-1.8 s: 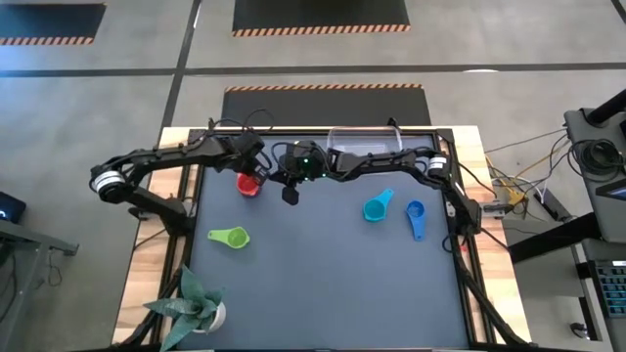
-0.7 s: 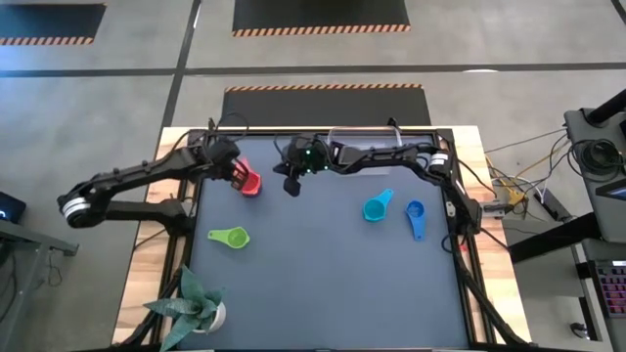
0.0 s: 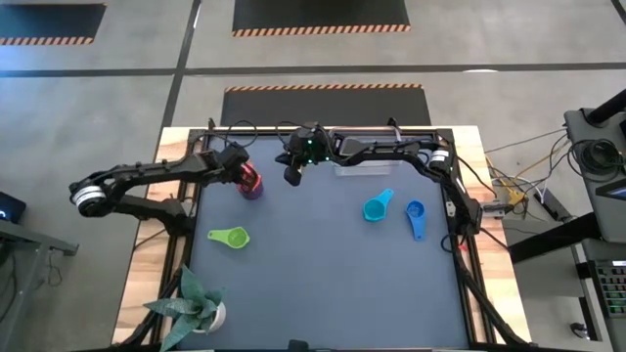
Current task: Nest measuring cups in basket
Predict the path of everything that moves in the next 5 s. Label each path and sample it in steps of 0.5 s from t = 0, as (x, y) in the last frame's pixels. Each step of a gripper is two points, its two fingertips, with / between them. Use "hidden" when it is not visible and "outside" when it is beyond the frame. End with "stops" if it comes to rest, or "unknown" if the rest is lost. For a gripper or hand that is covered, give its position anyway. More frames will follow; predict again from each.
red measuring cup: (248, 176) (253, 185) (252, 191) (251, 197) stops
purple measuring cup: (250, 186) (253, 195) (253, 199) stops
robot's left gripper: (242, 171)/(242, 171) (252, 177)/(252, 177) (256, 174)/(256, 174) (246, 180)/(246, 180) (250, 180)/(250, 180) (251, 183)/(251, 183) (253, 183)/(253, 183) (253, 183)/(253, 183) (254, 184)/(254, 184) (254, 184)/(254, 184) (257, 176)/(257, 176)
robot's right gripper: (275, 159)/(275, 159) (276, 159)/(276, 159) (277, 163)/(277, 163) (271, 190)/(271, 190) (268, 188)/(268, 188) (266, 187)/(266, 187) (267, 192)/(267, 192) (266, 191)/(266, 191) (267, 188)/(267, 188) (266, 186)/(266, 186) (273, 181)/(273, 181)

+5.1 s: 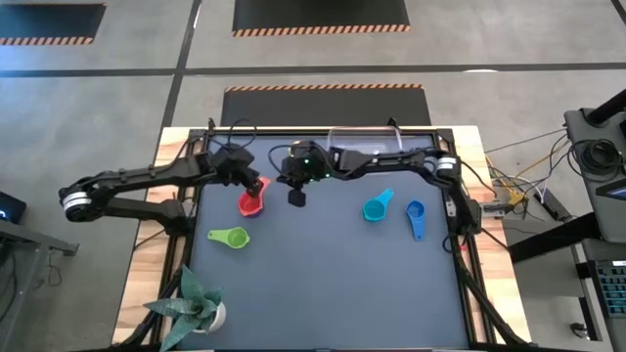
teal measuring cup: (378, 205) (378, 205) (378, 205) (378, 205) (378, 205) (378, 205) hidden hidden hidden hidden (262, 192)
robot's left gripper: (259, 174)/(259, 174) (274, 179)/(274, 179) (286, 193)/(286, 193) (286, 192)/(286, 192) (286, 192)/(286, 192) (286, 192)/(286, 192) (286, 192)/(286, 192) (282, 189)/(282, 189) (270, 184)/(270, 184) (257, 181)/(257, 181) (257, 181)/(257, 181)
robot's right gripper: (276, 180)/(276, 180) (305, 187)/(305, 187) (337, 206)/(337, 206) (372, 222)/(372, 221) (373, 221)/(374, 212) (373, 225)/(373, 217) (372, 219)/(372, 219) (357, 215)/(357, 215) (336, 212)/(336, 212) (306, 209)/(306, 209) (275, 206)/(275, 206)

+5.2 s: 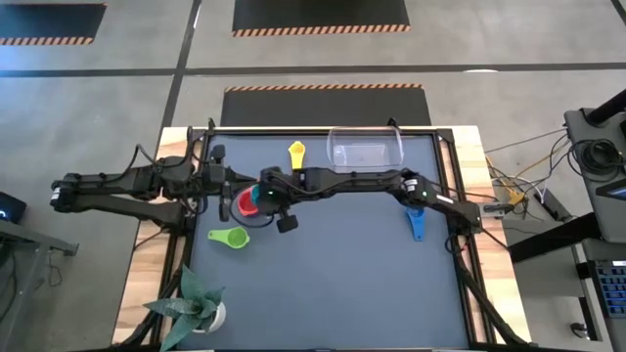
robot's left gripper: (256, 181)/(256, 181) (256, 180)/(256, 180) (256, 180)/(256, 181) (256, 181)/(256, 181) (256, 181)/(256, 181) (257, 174)/(257, 174) (258, 172)/(258, 172) (254, 168)/(254, 168) (246, 173)/(246, 173) (248, 178)/(248, 178) (250, 178)/(250, 178)
robot's right gripper: (266, 205)/(266, 205) (254, 202)/(254, 202) (255, 206)/(255, 206) (255, 210)/(254, 207) (259, 208)/(258, 202) (284, 202)/(284, 202) (301, 212)/(301, 212) (299, 204)/(299, 204) stops

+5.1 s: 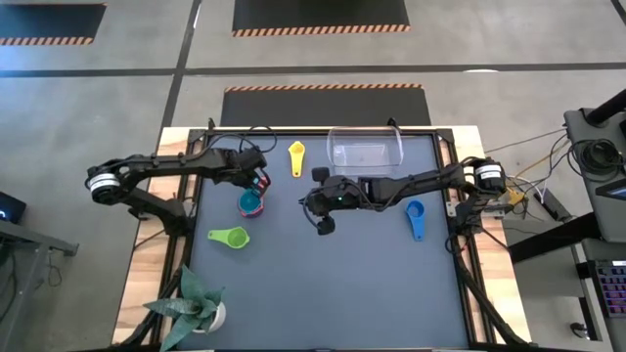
robot's left gripper: (251, 178)/(251, 178) (255, 177)/(255, 177) (251, 177)/(251, 177) (251, 178)/(251, 178) (250, 178)/(250, 178) (252, 181)/(252, 181) (254, 183)/(254, 183) (260, 181)/(260, 181) (270, 180)/(270, 180) (273, 193)/(273, 193) (259, 227)/(259, 227)
robot's right gripper: (299, 201)/(299, 201) (299, 201)/(299, 201) (299, 201)/(299, 201) (299, 201)/(299, 201) (299, 201)/(299, 201) (299, 201)/(299, 201) (299, 201)/(299, 201) (300, 200)/(300, 200) (302, 200)/(302, 200) (315, 205)/(315, 205) (318, 207)/(318, 207)

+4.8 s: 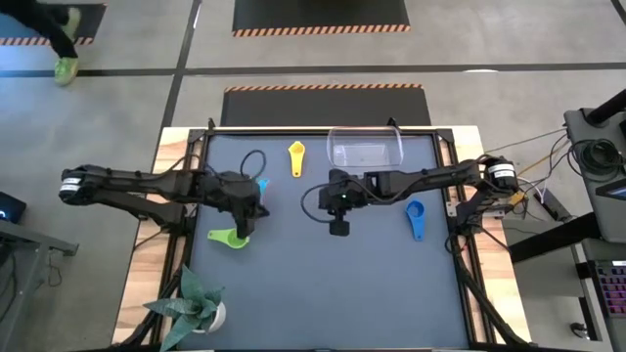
green measuring cup: (231, 237) (231, 237) (231, 237) (231, 237) (231, 237) (230, 236) hidden hidden hidden (251, 194) (251, 194)
robot's left gripper: (269, 214)/(269, 214) (251, 251)/(251, 251) (238, 247)/(238, 251) (238, 242)/(238, 250) (240, 245)/(240, 249) (238, 249)/(238, 249) (232, 253)/(232, 253) (231, 225)/(231, 225) (237, 207)/(237, 207) stops

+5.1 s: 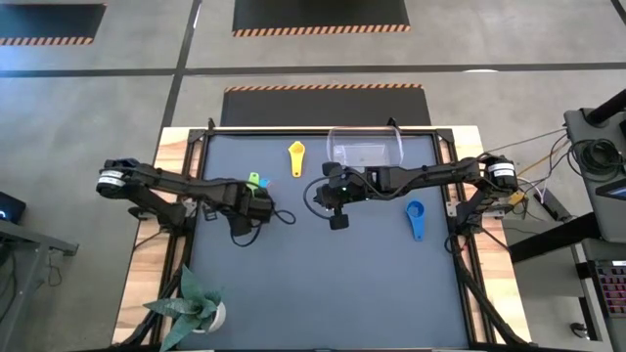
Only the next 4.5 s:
robot's left gripper: (241, 205)/(240, 205) (241, 203)/(240, 203) (243, 203)/(239, 203) (244, 200)/(238, 204) (239, 199)/(238, 199) (232, 188)/(232, 188) (237, 187)/(237, 187) (244, 188)/(244, 188) (253, 185)/(253, 185) (249, 179)/(249, 179)

